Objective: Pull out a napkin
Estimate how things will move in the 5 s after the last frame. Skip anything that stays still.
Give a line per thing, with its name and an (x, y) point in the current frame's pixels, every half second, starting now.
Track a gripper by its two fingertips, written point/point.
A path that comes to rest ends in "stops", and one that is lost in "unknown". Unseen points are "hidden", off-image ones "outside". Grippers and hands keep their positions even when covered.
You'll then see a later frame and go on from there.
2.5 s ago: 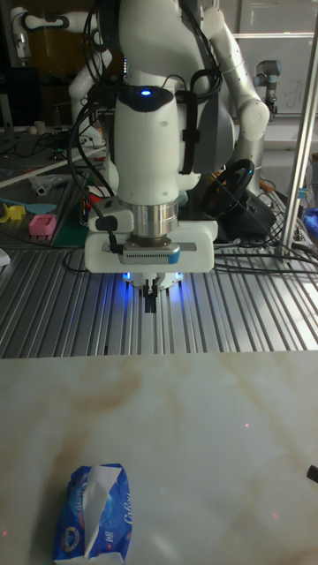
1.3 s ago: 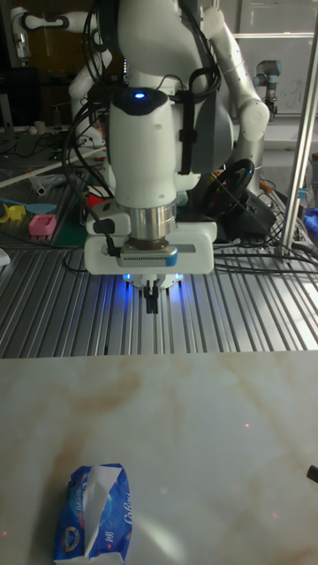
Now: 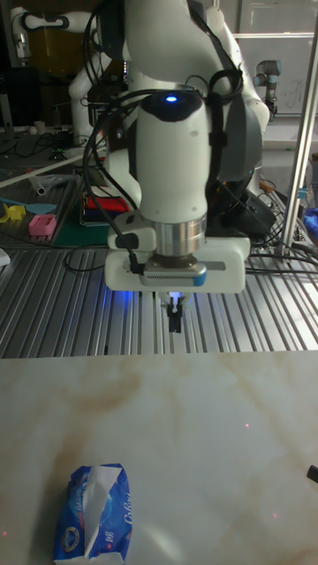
robot gripper: (172, 332)/(178, 332) (179, 342)/(185, 342) (187, 352)/(194, 353) (200, 362)/(208, 363) (206, 369)/(213, 370) (205, 377)/(213, 378) (205, 384)/(213, 385) (204, 389)/(212, 390) (204, 392)/(212, 393) (203, 395)/(211, 396) (205, 400)/(213, 401)

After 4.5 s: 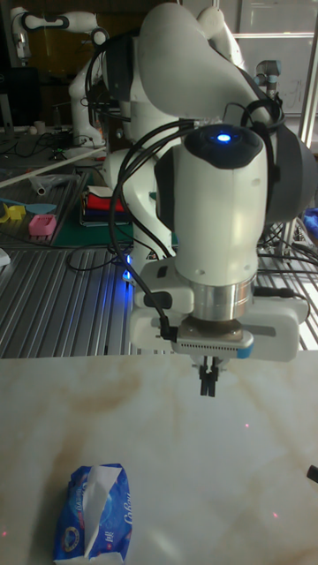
robot gripper: (203, 395)/(211, 396) (205, 400)/(213, 401) (208, 409)/(216, 410) (202, 417)/(210, 418) (192, 423)/(200, 424) (163, 429)/(171, 429) (142, 429)/(150, 430) (126, 429)/(133, 429) (113, 428)/(120, 428) (99, 427)/(107, 427) (98, 427)/(105, 427)

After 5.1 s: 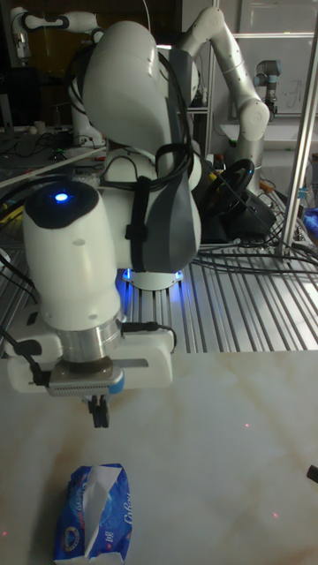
robot gripper: (97, 427)/(105, 427) (95, 426)/(103, 427) (93, 426)/(100, 426) (90, 426)/(98, 426) (90, 425)/(98, 426) (90, 425)/(98, 425) (90, 426)/(98, 426) (89, 433)/(97, 433) (88, 440)/(96, 440) (89, 447)/(97, 448) (94, 460)/(101, 461)

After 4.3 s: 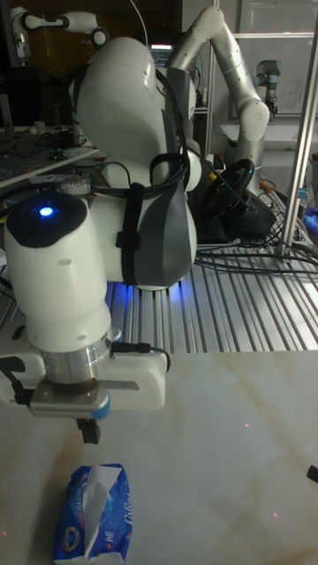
robot gripper: (87, 442)/(95, 443) (92, 455)/(100, 456) (96, 468)/(104, 468) (97, 473)/(104, 473) (97, 477)/(105, 478) (98, 482)/(105, 483) (94, 485)/(110, 487) (83, 484)/(120, 488) (72, 483)/(130, 489) (69, 487)/(136, 494) (72, 499)/(138, 504)

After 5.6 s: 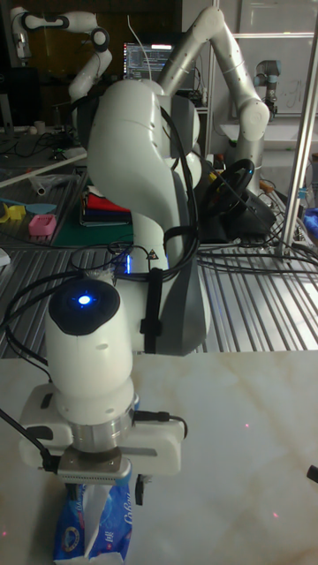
robot gripper: (73, 499)/(139, 504) (71, 501)/(136, 506) (68, 503)/(134, 507) (68, 504)/(133, 508) (68, 504)/(133, 508) (68, 505)/(133, 509) (68, 506)/(133, 509) (68, 506)/(132, 509) (74, 507)/(126, 509) (85, 507)/(116, 508) (90, 506)/(111, 507)

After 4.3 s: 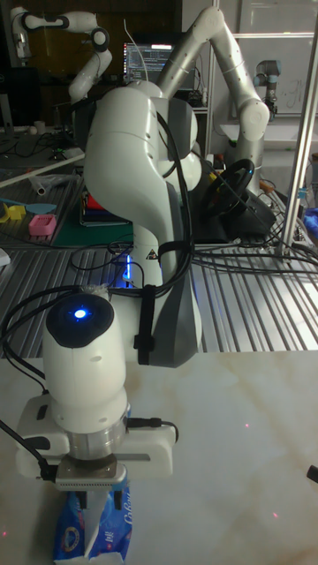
white paper napkin: (97, 500) (96, 504) (95, 507) (94, 509) (95, 509) (96, 507) (97, 503) (98, 497) (98, 488) (100, 474) (102, 453)
robot gripper: (83, 507)/(118, 509) (88, 506)/(113, 507) (93, 505)/(107, 506) (97, 504)/(103, 505) (95, 495)/(103, 496) (94, 486)/(102, 486) (93, 473)/(101, 473) (90, 459)/(99, 460) (87, 444)/(96, 445) (88, 432)/(97, 433) (91, 417)/(100, 417)

